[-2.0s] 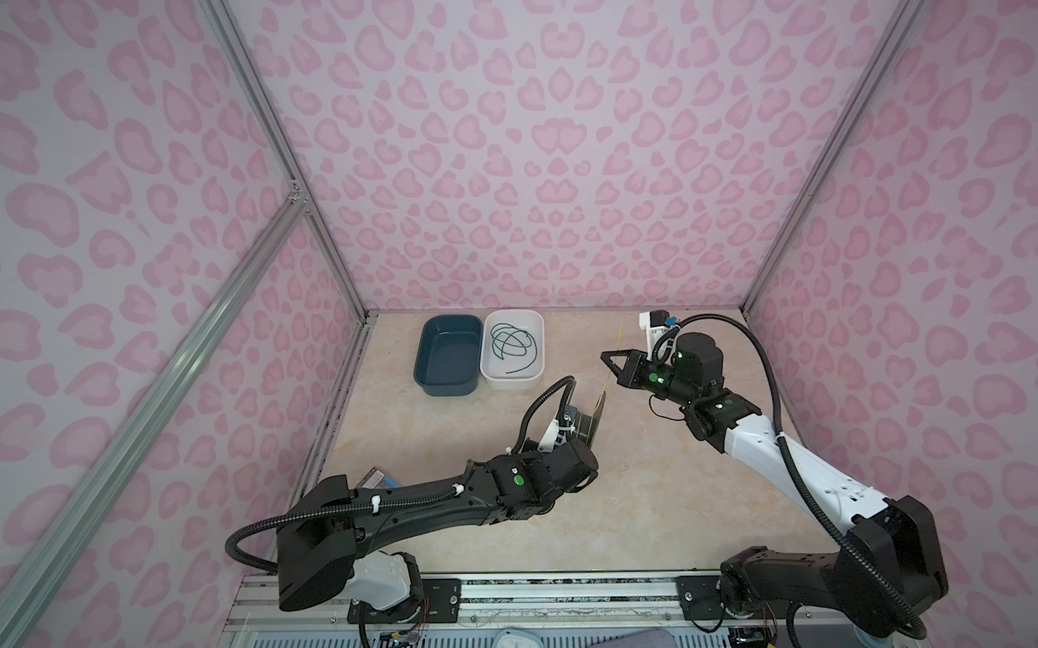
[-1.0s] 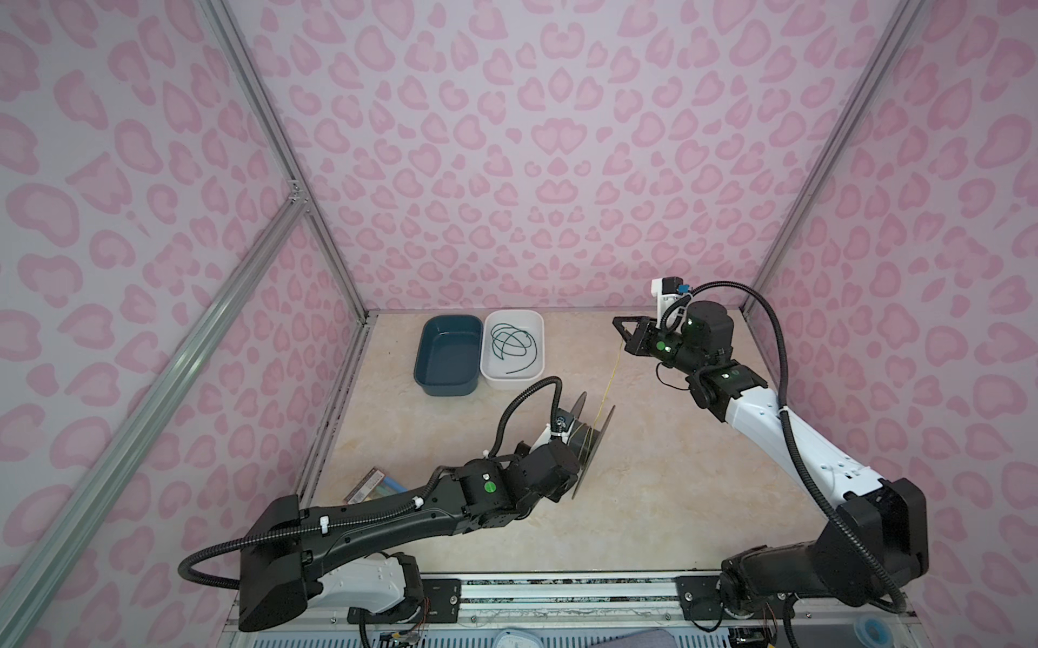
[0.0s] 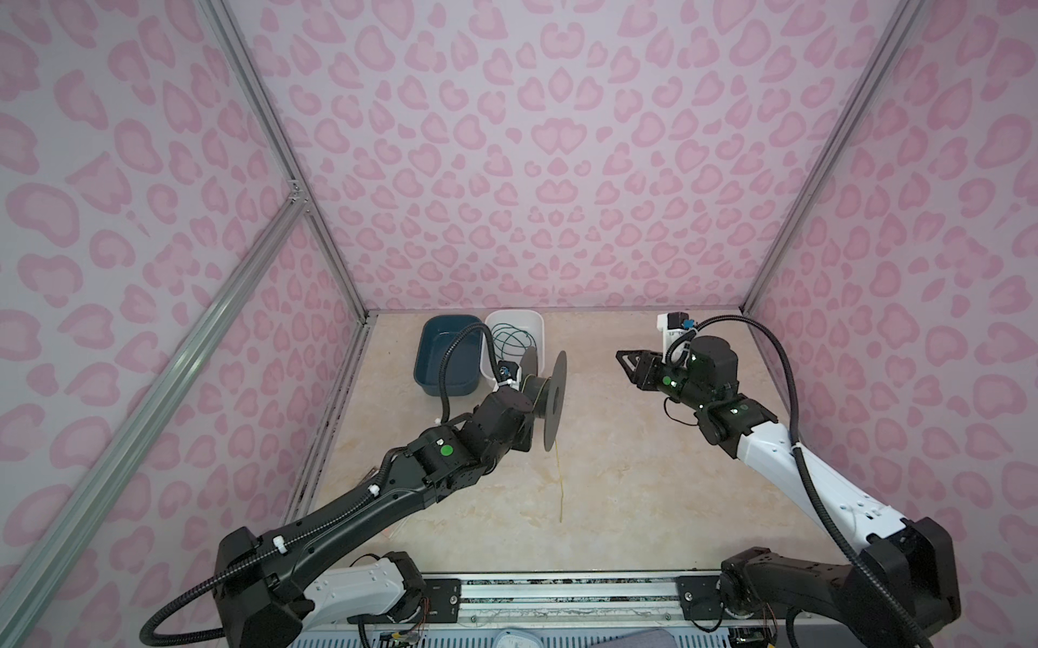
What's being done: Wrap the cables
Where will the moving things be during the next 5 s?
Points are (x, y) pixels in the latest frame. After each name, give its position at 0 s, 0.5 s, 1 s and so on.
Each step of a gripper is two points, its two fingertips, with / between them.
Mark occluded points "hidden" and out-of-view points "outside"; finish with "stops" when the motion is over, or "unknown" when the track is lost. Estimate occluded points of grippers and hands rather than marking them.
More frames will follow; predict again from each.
grey spool: (542, 397) (537, 388) (534, 382) (532, 380) (538, 378) (546, 392) (555, 407) (555, 414) (552, 419) (542, 413) (538, 390)
thin yellow cable: (558, 450) (553, 436) (550, 428) (547, 422) (549, 406) (554, 403) (560, 405) (557, 412) (550, 417) (534, 409) (534, 389)
robot's left gripper: (518, 408)/(520, 409) (515, 397)/(518, 397) (515, 398)/(517, 398) (511, 395)/(513, 395) (520, 387)/(522, 387) (520, 404)/(522, 405) (531, 415)/(533, 415) (528, 427)/(530, 428) (520, 422)/(522, 423) (508, 412)/(510, 413) (501, 386)/(502, 386)
robot's right gripper: (616, 355)/(627, 356) (577, 485)/(585, 481) (563, 492)/(572, 488) (562, 492)/(563, 491) (576, 468)/(576, 467) (591, 402)/(592, 401) (601, 364)/(602, 363) (614, 358)/(615, 358) (619, 363)/(620, 363) (608, 373)/(609, 373) (601, 381)/(602, 381)

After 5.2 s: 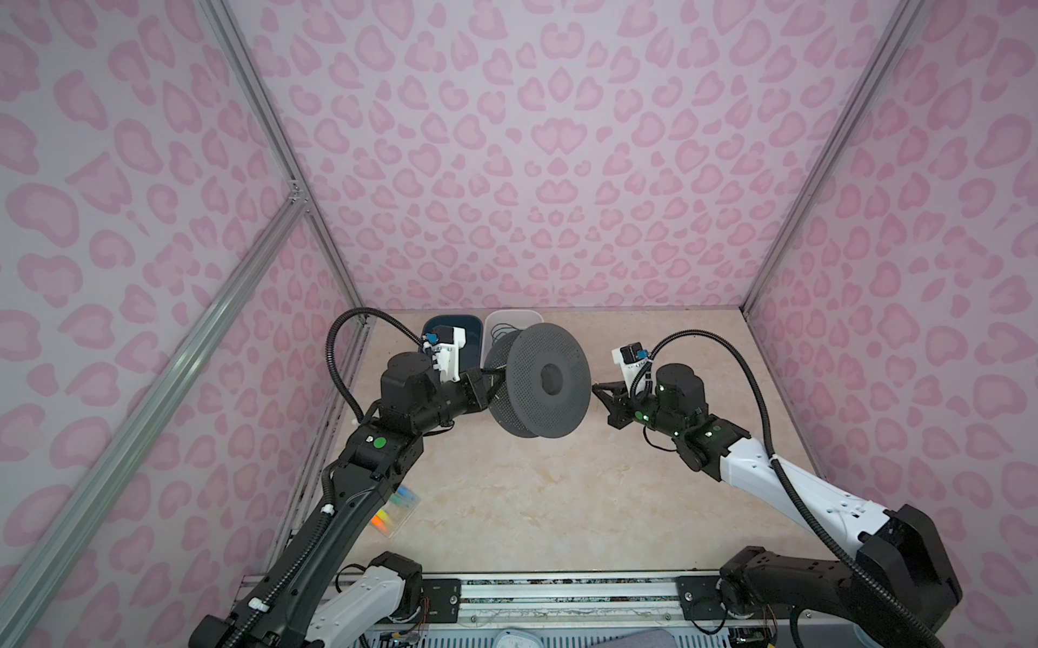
grey spool: (537, 381) (540, 368) (544, 355) (548, 345) (554, 344) (557, 344) (559, 346) (558, 354) (555, 356) (552, 370) (557, 398)
thin yellow cable: (534, 381) (538, 369) (542, 356) (546, 346) (552, 345) (555, 346) (558, 348) (557, 355) (553, 358) (547, 371) (552, 398)
robot's left gripper: (502, 371)/(504, 371) (503, 351)/(505, 350) (505, 347)/(506, 346) (515, 343)/(516, 343) (522, 340)/(523, 340) (525, 344)/(527, 344) (529, 350)/(530, 350) (532, 362)/(534, 362) (521, 359)/(523, 358) (520, 357)/(521, 357) (536, 388)/(538, 389)
robot's right gripper: (594, 389)/(594, 389) (574, 393)/(575, 393) (560, 393)/(560, 393) (554, 381)/(553, 381) (546, 374)/(546, 374) (551, 372)/(550, 372) (555, 375)/(554, 375) (559, 387)/(556, 391) (572, 420)/(572, 428) (633, 420)/(642, 431) (640, 414)/(660, 416)

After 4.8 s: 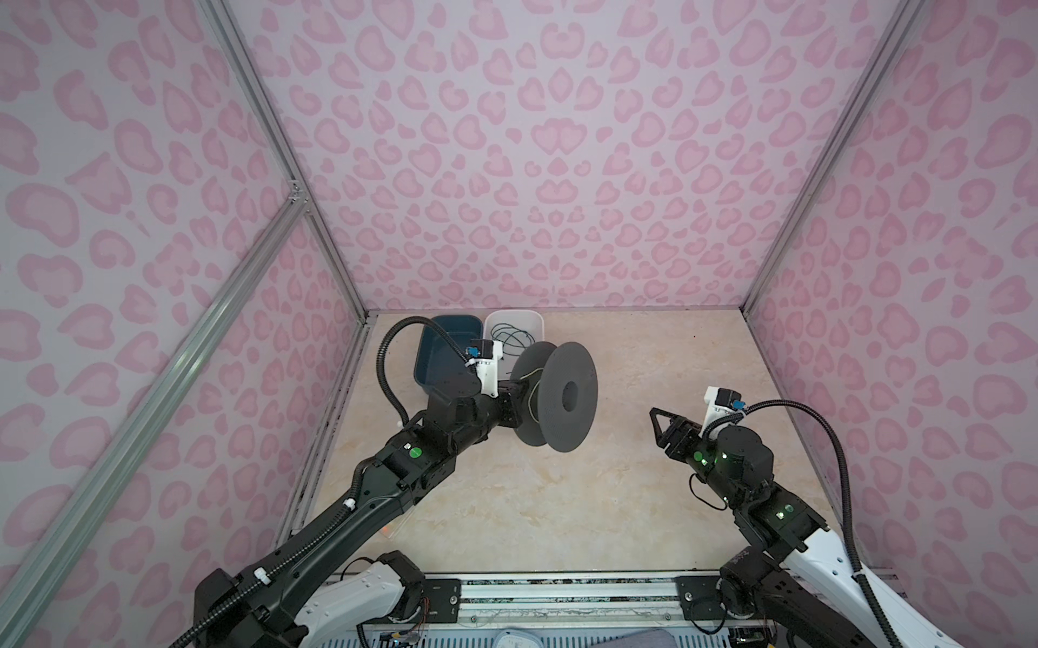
grey spool: (553, 395) (564, 402) (559, 425) (563, 434) (566, 442) stops
robot's left gripper: (527, 382)/(528, 382) (552, 393)/(554, 395) (580, 415)/(581, 417) (591, 431)/(593, 436) (576, 433)/(585, 463) (573, 433)/(590, 474) (572, 431)/(598, 475) (510, 401)/(552, 432) (450, 404)/(496, 423) (392, 412)/(437, 408) (401, 404)/(442, 401)
robot's right gripper: (652, 411)/(670, 419) (639, 407)/(672, 408) (663, 417)/(705, 424) (675, 420)/(716, 429) (673, 413)/(715, 423) (667, 406)/(710, 414) (661, 395)/(707, 400) (658, 398)/(704, 392) (649, 411)/(692, 399) (649, 432)/(689, 417) (654, 442)/(695, 424)

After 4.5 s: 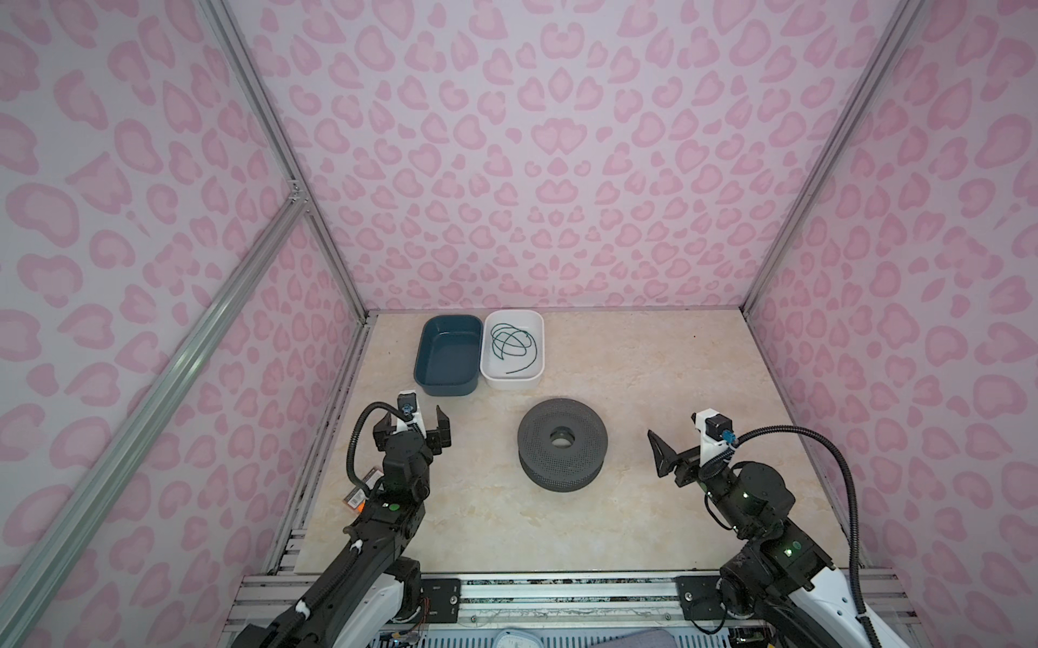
robot's right gripper: (649, 432)/(689, 417) (654, 442)/(695, 424) (644, 444)/(683, 423) (636, 444)/(674, 423) (645, 428)/(685, 412) (654, 419)/(694, 406) (666, 404)/(708, 398) (679, 394)/(723, 396) stops

